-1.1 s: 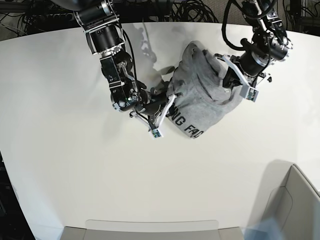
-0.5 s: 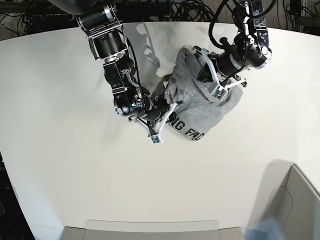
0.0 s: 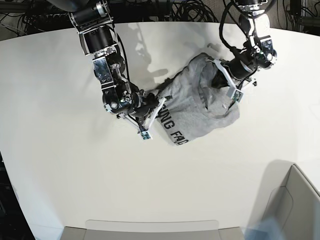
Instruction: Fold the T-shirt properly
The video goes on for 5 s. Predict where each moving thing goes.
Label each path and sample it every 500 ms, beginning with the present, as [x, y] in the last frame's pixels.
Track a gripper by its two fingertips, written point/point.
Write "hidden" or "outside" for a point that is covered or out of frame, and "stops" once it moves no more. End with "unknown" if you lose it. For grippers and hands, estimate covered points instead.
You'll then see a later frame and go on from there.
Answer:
grey printed T-shirt: [198, 101] [206, 103] [206, 104] [206, 104] [208, 110] [211, 117] [212, 119] [212, 119] [214, 120] [218, 123] [221, 123]
robot's left gripper: [218, 75]/[217, 75] [241, 98]/[241, 98] [256, 123]/[256, 122] [229, 71]/[229, 71] [215, 72]/[215, 72] [259, 106]/[259, 106] [251, 132]/[251, 132] [196, 91]/[196, 91] [185, 76]/[185, 76] [248, 87]/[248, 87] [219, 113]/[218, 113]
robot's right gripper: [153, 114]/[153, 114] [158, 97]/[158, 97] [157, 133]/[157, 133] [152, 136]/[151, 136] [167, 119]/[166, 119] [183, 89]/[183, 89] [138, 124]/[138, 124] [123, 123]/[123, 123] [113, 107]/[113, 107] [106, 101]/[106, 101] [106, 95]/[106, 95]

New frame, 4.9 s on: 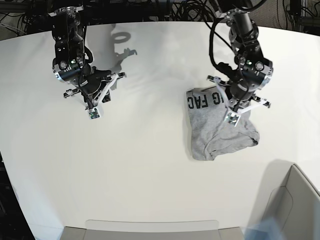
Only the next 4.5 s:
grey printed T-shirt: [221, 123] [221, 123] [238, 122] [243, 120] stops
robot's left gripper: [228, 105]/[227, 105] [207, 107]/[206, 106] [234, 97]/[234, 97] [245, 96]/[245, 96] [277, 119]/[277, 119] [287, 74]/[287, 74] [282, 31]/[282, 31] [267, 0]/[267, 0] outside outside
robot's right gripper: [106, 99]/[106, 99] [110, 88]/[110, 88] [112, 84]/[112, 85] [112, 95]/[112, 95] [121, 99]/[120, 99] [116, 50]/[115, 50] [116, 10]/[116, 10] outside outside outside

